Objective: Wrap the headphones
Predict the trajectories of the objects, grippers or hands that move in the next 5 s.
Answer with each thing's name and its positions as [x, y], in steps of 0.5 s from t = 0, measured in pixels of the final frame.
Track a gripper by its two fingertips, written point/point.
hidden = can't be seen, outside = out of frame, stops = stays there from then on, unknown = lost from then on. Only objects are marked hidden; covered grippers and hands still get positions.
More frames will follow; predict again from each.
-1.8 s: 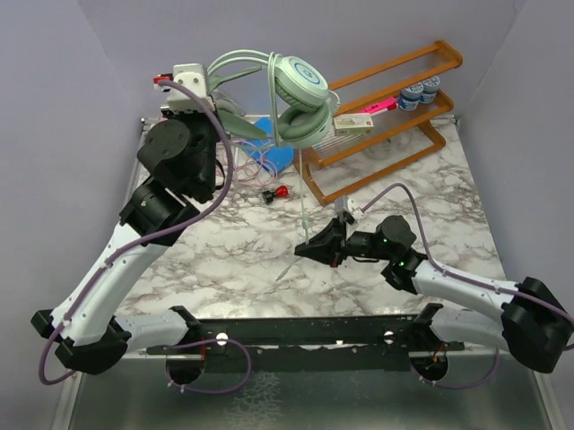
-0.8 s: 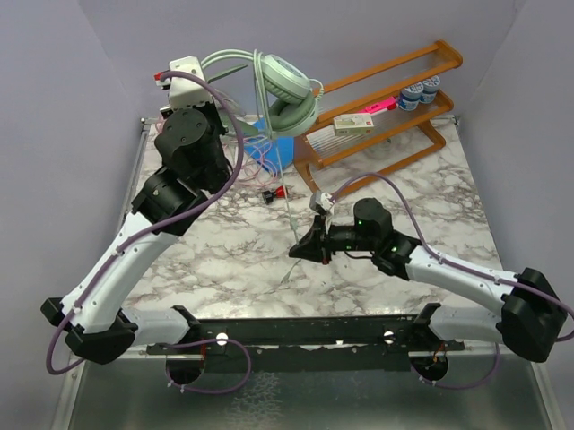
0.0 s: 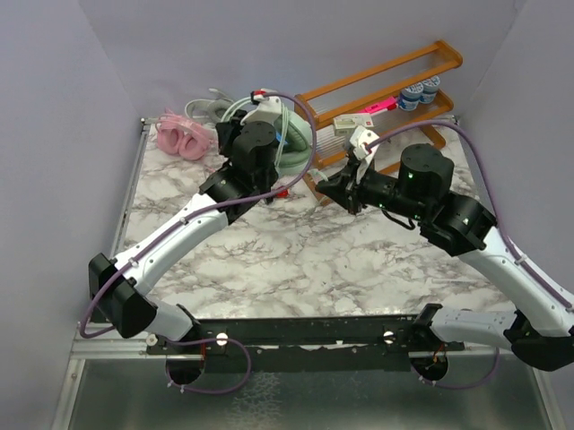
mint green headphones: [275, 137] [292, 190] [300, 214] [303, 226] [304, 230] [303, 232] [302, 234] [294, 228] stops
robot's left gripper: [220, 125]/[221, 125] [240, 156]/[241, 156] [259, 177]/[260, 178] [266, 186]/[267, 187] [267, 185]/[268, 186] [265, 186]/[266, 187] [269, 193]/[270, 194] [258, 194]/[258, 195] stops
robot's right gripper: [316, 185]/[316, 184] [334, 165]/[334, 165] [332, 172]/[334, 169] [336, 170]/[341, 165] [331, 181]/[335, 177] [322, 195]/[328, 189] [324, 198]/[339, 182] [326, 207]/[336, 197] [317, 204]/[332, 190] [320, 215]/[334, 200] [324, 221]/[346, 199]

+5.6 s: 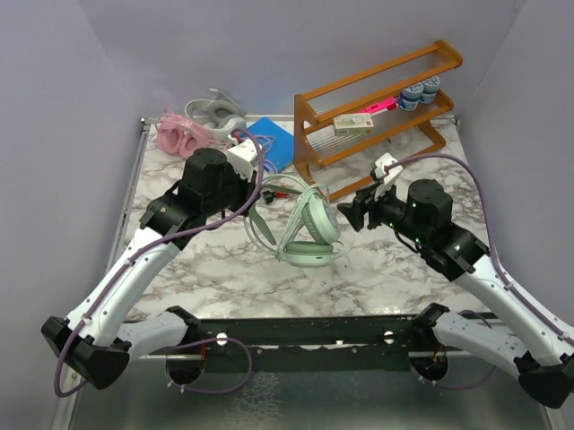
mint green headphones: [297, 223] [298, 224] [299, 222] [300, 219] [319, 220] [337, 222] [349, 224] [348, 223] [350, 220] [349, 217] [345, 215]
robot's left gripper: [260, 194]/[261, 195] [261, 193]/[262, 194] [262, 193]/[262, 193] [263, 191]/[264, 192] [297, 198]/[298, 199] [310, 203]/[311, 203] [302, 224]/[302, 224] [302, 232]/[303, 232] [304, 221]/[305, 221] [303, 220]/[303, 219] [298, 220]/[299, 220]
robot's right gripper: [338, 206]/[354, 192] [327, 197]/[338, 186] [324, 202]/[329, 196] [324, 202]/[324, 202] [338, 198]/[339, 198] [357, 209]/[357, 209] [347, 229]/[347, 230] [348, 234]/[348, 234] [354, 220]/[360, 224] [369, 218]/[380, 225] [382, 218]/[395, 226]

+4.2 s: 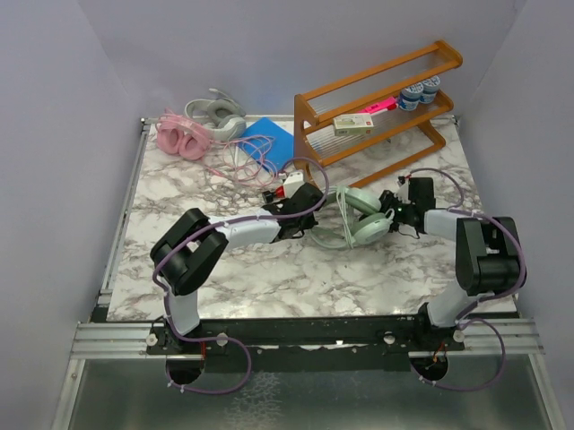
mint green headphones: [352, 219] [347, 216] [343, 214] [342, 213] [344, 214] [346, 215] [346, 215] [347, 215] [358, 216] [383, 213] [394, 212]
robot's left gripper: [307, 218]/[308, 218] [299, 220]/[299, 220] [297, 217]/[298, 217] [306, 214]/[313, 213] [297, 211]/[318, 207] [262, 195]/[282, 189] [226, 199]/[244, 189] [225, 201]/[243, 191] [227, 202]/[244, 193] [229, 203]/[246, 194] [216, 196]/[233, 187]
robot's right gripper: [361, 219]/[368, 223] [368, 220]/[378, 227] [399, 209]/[413, 218] [367, 195]/[393, 196] [347, 200]/[375, 194] [335, 210]/[360, 201] [301, 219]/[323, 210] [309, 219]/[319, 215] [323, 225]/[326, 224] [355, 218]/[359, 217] [347, 204]/[375, 197]

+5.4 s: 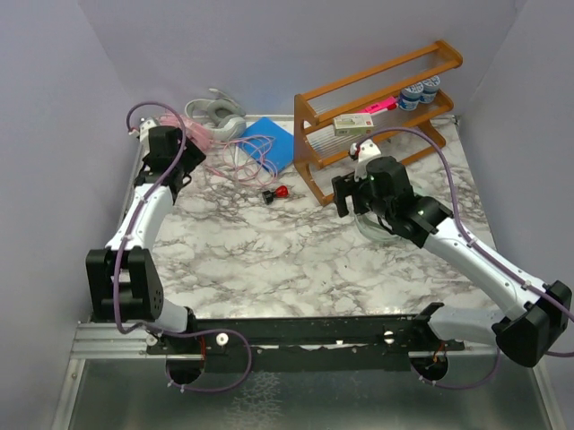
pink headphones: [183, 136] [183, 136] [175, 138] [164, 139] [165, 139] [169, 139] [173, 138] [176, 137] [180, 137] [184, 136] [187, 136]
grey-white headphones: [216, 117] [216, 117] [215, 120] [212, 125] stops
robot's left gripper: [180, 168]/[199, 153] [179, 142]/[201, 123] [181, 125]/[194, 112] [178, 116]/[181, 114] [149, 83]/[151, 80] [153, 82]/[155, 80] [158, 89]/[160, 87] [159, 92]/[160, 89] [164, 97]/[166, 94] [176, 133]/[178, 130] [163, 138]/[165, 135]
robot's right gripper: [335, 198]/[363, 186] [324, 196]/[349, 181] [323, 196]/[348, 182] [323, 196]/[347, 182] [312, 198]/[333, 182] [245, 204]/[257, 184] [190, 187]/[201, 164] [173, 179]/[175, 173] [186, 194]/[186, 194] [196, 199]/[196, 199] [213, 176]/[213, 175]

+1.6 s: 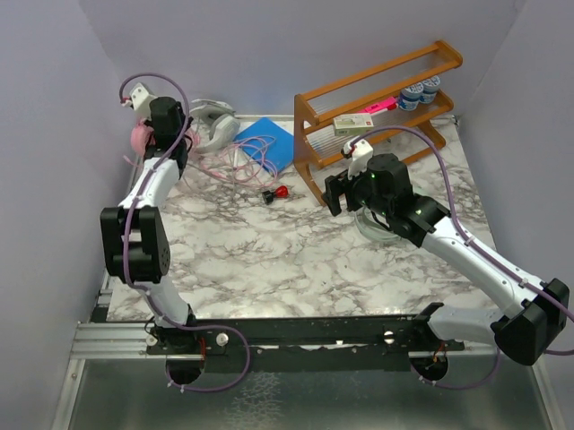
pink headphones: [162, 140] [166, 139] [170, 139] [173, 138] [177, 137] [180, 137] [184, 136] [188, 135] [191, 135] [195, 134] [199, 134]
robot's left gripper: [175, 113]/[178, 111] [149, 80]/[151, 78] [155, 84]/[157, 81] [158, 90]/[160, 87] [159, 92]/[160, 89] [166, 99]/[167, 97] [178, 137]/[180, 134] [157, 137]/[159, 134] [128, 120]/[130, 117] [113, 47]/[116, 44] [119, 29]/[121, 27]
robot's right gripper: [323, 196]/[347, 182] [307, 198]/[327, 182] [238, 200]/[251, 180] [187, 186]/[198, 163] [173, 180]/[173, 178] [185, 195]/[185, 195] [197, 196]/[197, 196] [215, 167]/[215, 167] [254, 91]/[254, 91] [258, 155]/[258, 155] [242, 171]/[256, 152]

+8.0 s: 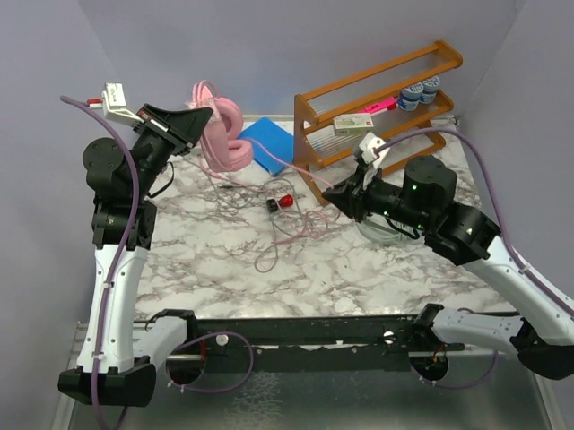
pink headphones: [221, 130] [219, 127] [218, 124] [216, 121] [215, 118] [213, 115] [212, 112] [210, 109] [225, 118] [249, 135] [274, 152]
robot's left gripper: [206, 108]/[208, 107] [169, 75]/[172, 75] [152, 69]/[155, 70] [149, 65]/[152, 65] [143, 67]/[147, 67] [143, 67]/[146, 66] [149, 67]/[153, 66] [174, 65]/[176, 64] [260, 113]/[261, 112] [288, 128]/[289, 127] [292, 139]/[294, 133]
robot's right gripper: [323, 194]/[325, 190] [310, 218]/[329, 203] [295, 252]/[311, 231] [283, 243]/[284, 240] [284, 124]/[284, 124] [346, 51]/[346, 50] [368, 129]/[373, 126] [328, 205]/[350, 182] [282, 197]/[298, 164] [276, 203]/[288, 167] [276, 188]/[276, 187]

